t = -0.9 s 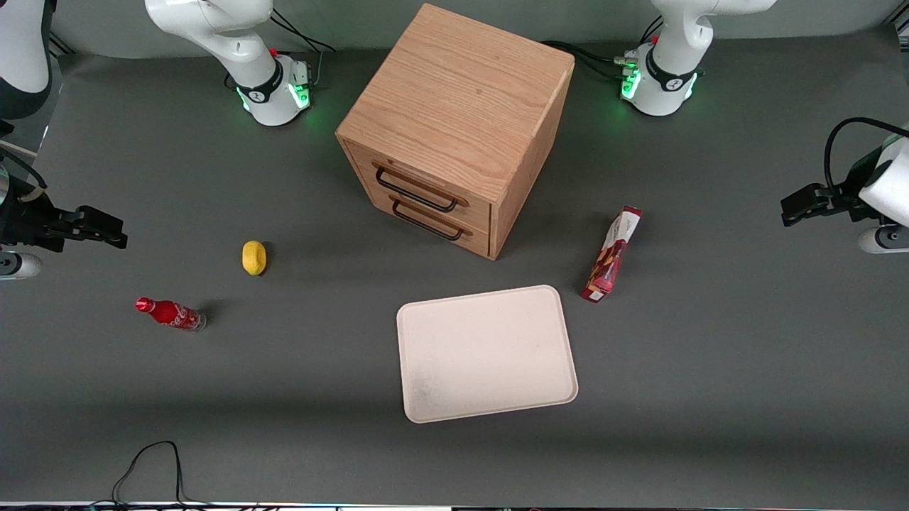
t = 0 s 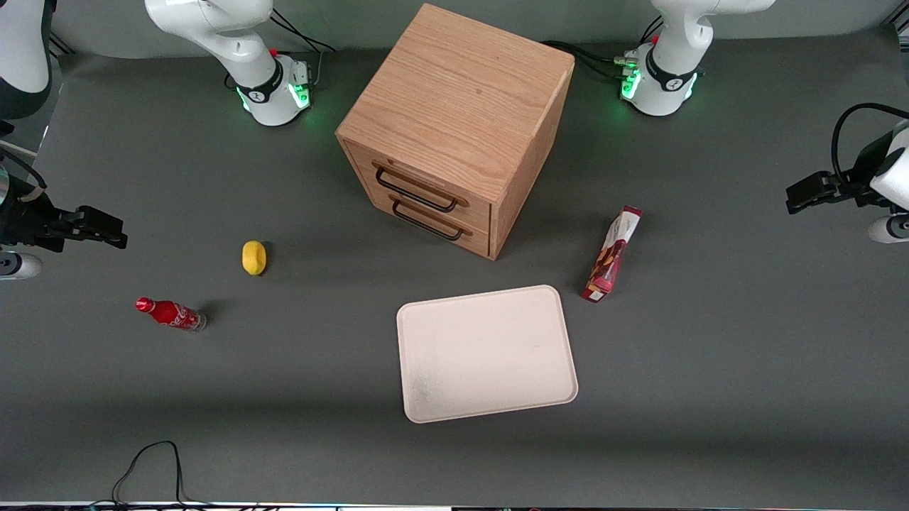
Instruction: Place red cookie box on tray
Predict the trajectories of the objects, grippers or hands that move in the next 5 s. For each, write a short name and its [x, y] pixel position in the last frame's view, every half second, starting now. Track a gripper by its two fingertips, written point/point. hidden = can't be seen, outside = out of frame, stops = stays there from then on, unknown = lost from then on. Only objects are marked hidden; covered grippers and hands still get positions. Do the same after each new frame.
red cookie box: [612, 254] [612, 254] [612, 254] [612, 254] [612, 254] [612, 254] [612, 254] [612, 254] [611, 255] [613, 254] [667, 228]
gripper: [791, 208]/[854, 201] [761, 200]/[825, 197] [677, 174]/[740, 186] [672, 168]/[731, 187] [638, 211]/[686, 230] [612, 230]/[652, 248] [595, 241]/[631, 258] [596, 243]/[630, 262] [603, 249]/[622, 260] [613, 255]/[614, 256] [638, 238]/[639, 239]

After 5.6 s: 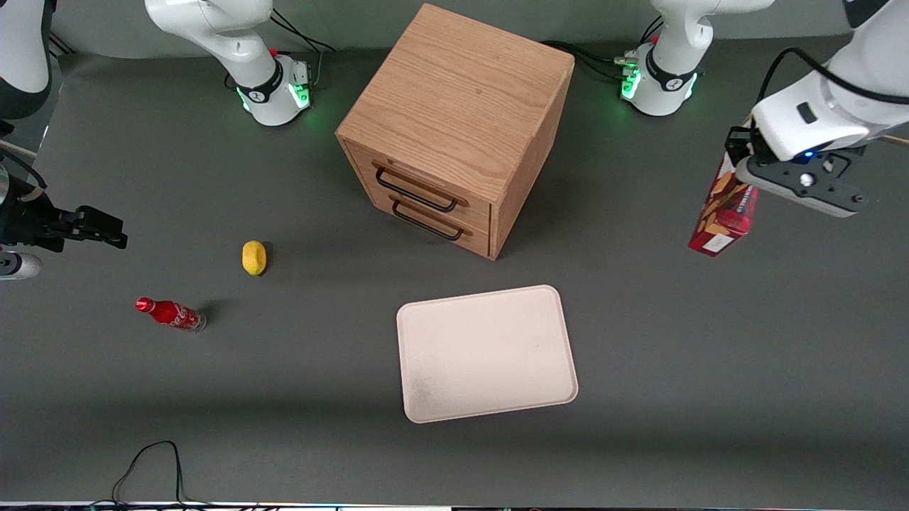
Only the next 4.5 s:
red cookie box: [731, 196] [704, 225] [664, 259] [616, 296] [567, 333] [551, 345] stops
gripper: [740, 181]/[742, 181] [734, 211]/[736, 212] [599, 293]/[601, 293] [562, 342]/[564, 342] [552, 349]/[553, 348] [554, 348]/[555, 348] [546, 353]/[570, 347] [601, 329]/[650, 319] [709, 250]/[768, 244] [793, 201]/[855, 188]

